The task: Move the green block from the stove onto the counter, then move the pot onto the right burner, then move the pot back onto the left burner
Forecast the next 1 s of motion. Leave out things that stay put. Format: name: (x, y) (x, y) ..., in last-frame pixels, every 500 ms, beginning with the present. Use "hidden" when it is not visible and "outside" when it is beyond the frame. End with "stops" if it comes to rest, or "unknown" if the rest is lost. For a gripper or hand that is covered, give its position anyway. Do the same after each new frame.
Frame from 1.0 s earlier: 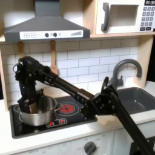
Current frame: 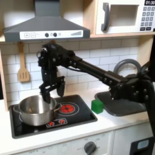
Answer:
gripper: (53, 96) (70, 95) (84, 101)

